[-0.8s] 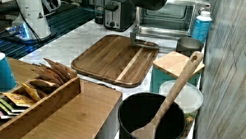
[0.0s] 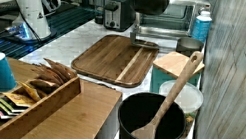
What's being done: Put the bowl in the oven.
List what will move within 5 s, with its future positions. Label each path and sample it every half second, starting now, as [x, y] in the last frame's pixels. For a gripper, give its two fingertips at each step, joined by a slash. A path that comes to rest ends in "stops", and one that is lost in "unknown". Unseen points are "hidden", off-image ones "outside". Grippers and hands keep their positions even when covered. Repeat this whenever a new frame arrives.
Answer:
black bowl: [150, 5] [145, 16] [146, 22] [157, 20] [168, 17] [166, 19] [163, 19] [162, 15] [160, 10] [162, 16] [162, 18]
robot gripper: [146, 5]/[147, 2] [140, 19]/[141, 17] [142, 27]/[143, 24] [155, 24]/[155, 22] [168, 22]/[168, 19] [166, 24]/[166, 21] [164, 24]/[164, 21] [162, 20]/[162, 18] [160, 16]/[160, 14] [161, 22]/[161, 20] [162, 25]/[160, 21]

